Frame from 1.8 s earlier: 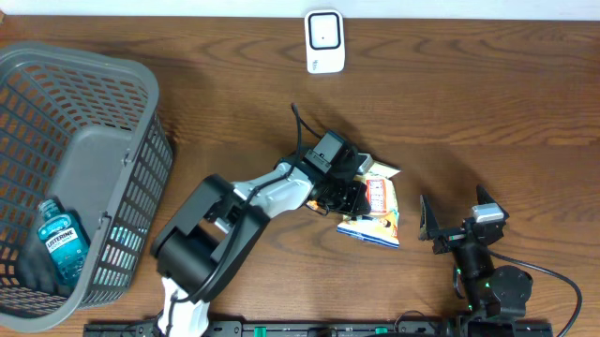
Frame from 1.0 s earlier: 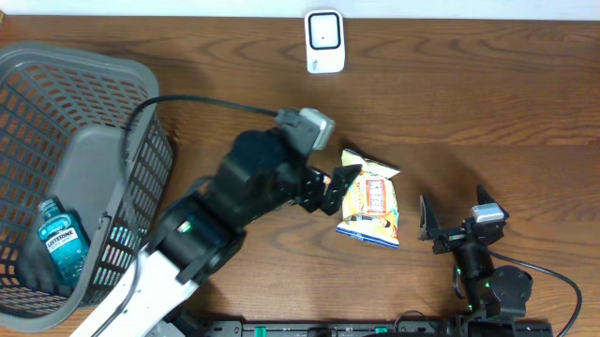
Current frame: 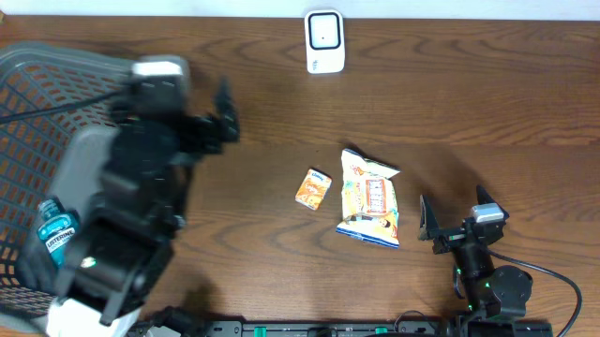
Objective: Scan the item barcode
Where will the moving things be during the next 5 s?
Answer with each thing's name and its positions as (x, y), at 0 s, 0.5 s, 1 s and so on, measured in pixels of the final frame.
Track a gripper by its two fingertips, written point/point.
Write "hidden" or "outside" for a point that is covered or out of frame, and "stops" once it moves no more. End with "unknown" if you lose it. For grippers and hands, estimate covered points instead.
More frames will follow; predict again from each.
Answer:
blue Listerine bottle: (63, 242) (63, 242) (64, 242) (66, 242) (67, 242) hidden hidden hidden (56, 196) (34, 138) (137, 94)
left gripper: (224, 79)/(150, 82) (123, 159)/(68, 124) (64, 211)/(25, 164) (70, 218)/(39, 199) (83, 222)/(52, 216) (88, 226)/(55, 226) (91, 229)/(59, 235) (88, 224)/(59, 233) (78, 195)/(55, 204) (58, 142)/(34, 144) (171, 103)/(145, 99)

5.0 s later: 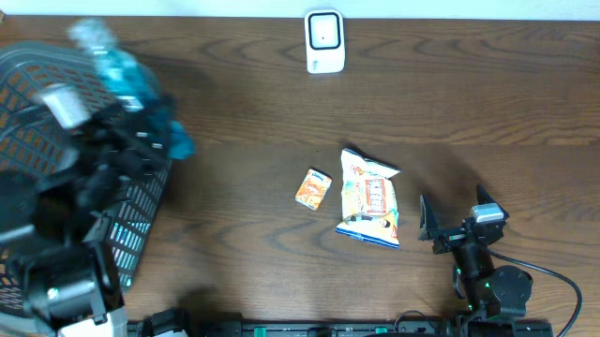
blue Listerine bottle: (137, 94) (277, 146) (274, 165) (273, 172) (273, 171) (271, 172) stops
left gripper: (171, 103)/(145, 99) (299, 155)/(289, 147) (292, 174)/(266, 169) (290, 182)/(257, 178) (289, 183)/(257, 178) (288, 183)/(255, 178) (292, 184)/(252, 177) (298, 160)/(253, 152) (259, 148)/(217, 149) (190, 157)/(153, 170) (120, 167)/(90, 191)

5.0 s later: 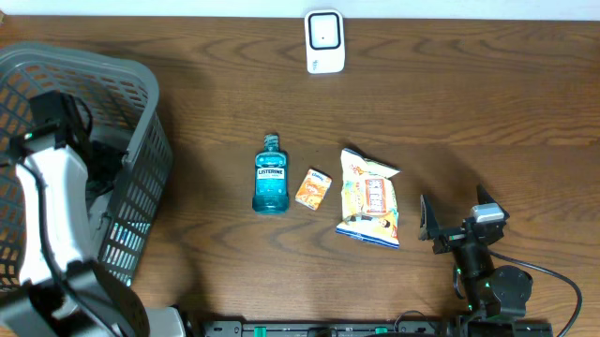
teal wipes packet: hidden hidden hidden hidden hidden (87, 150) (172, 132) (277, 138) (321, 154) stops
left gripper: (120, 167)/(90, 191) (119, 173)/(91, 192) (119, 179)/(93, 192) (117, 183)/(95, 192) (98, 171)/(82, 177) (97, 143)/(83, 143) (178, 134)/(164, 125) (291, 140)/(275, 135) (341, 150)/(314, 145) (347, 121)/(307, 113) (289, 0)/(211, 0)

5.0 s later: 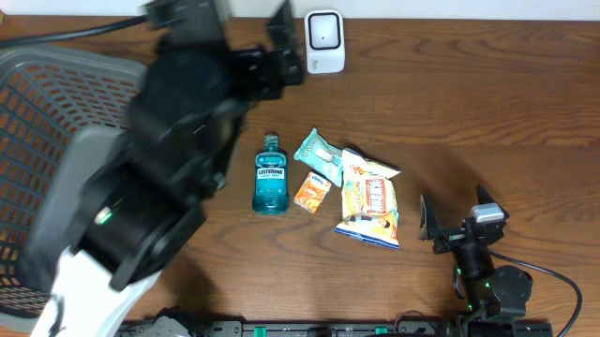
left gripper: (289, 0)/(211, 0) (227, 21)/(126, 22) (142, 84)/(47, 97) (89, 191)/(0, 220) (96, 311)/(28, 332) outside outside outside outside (96, 227)/(35, 221) (126, 191)/(81, 191)
right gripper: (423, 195)/(479, 185) (423, 195)/(479, 185) (423, 195)/(479, 185) (423, 195)/(479, 185) (423, 195)/(479, 185) (423, 195)/(479, 185) (423, 195)/(479, 185) (418, 198)/(467, 189) (409, 203)/(448, 195) (401, 209)/(428, 201) (395, 213)/(415, 206)

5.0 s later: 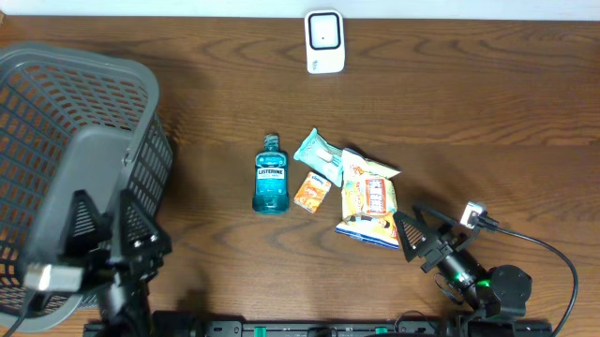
yellow and white snack bag: (369, 198) (369, 198) (369, 198) (369, 198) (369, 198) (369, 199) (369, 201) (374, 200) (380, 199) (334, 180) (293, 168)
teal wipes packet: (320, 156) (320, 156) (320, 156) (320, 156) (320, 156) (320, 156) (320, 156) (320, 156) (320, 156) (312, 147) (311, 143)
left gripper: (126, 191)/(81, 191) (176, 176)/(135, 183) (191, 184)/(151, 200) (194, 194)/(155, 212) stops
right gripper: (395, 213)/(415, 206) (391, 219)/(412, 209) (407, 213)/(416, 217) (403, 213)/(411, 218) (395, 212)/(403, 214) (374, 213)/(385, 206) (347, 209)/(364, 194) (344, 212)/(363, 195) (346, 215)/(362, 201) (318, 197)/(326, 186) (286, 184)/(294, 177)

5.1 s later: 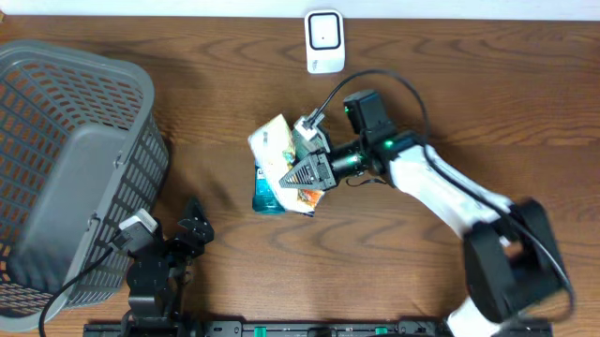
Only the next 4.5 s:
blue Listerine bottle: (271, 176) (268, 176) (266, 176) (262, 177) (255, 178) (248, 179) stops
yellow and white snack bag: (286, 166) (301, 174) (310, 180) (307, 181) (300, 184) (294, 187) (326, 187) (334, 195) (338, 198) (340, 200)
small orange tissue pack: (309, 194) hidden hidden (324, 190) stops
right gripper: (279, 183)/(289, 176) (303, 184)/(311, 178) (313, 181)/(320, 177) (301, 178)/(310, 177) (296, 184)/(305, 181) (302, 185)/(309, 181) (334, 183)/(340, 180) (338, 191)/(346, 187) (333, 199)/(341, 195) (333, 205)/(341, 200)

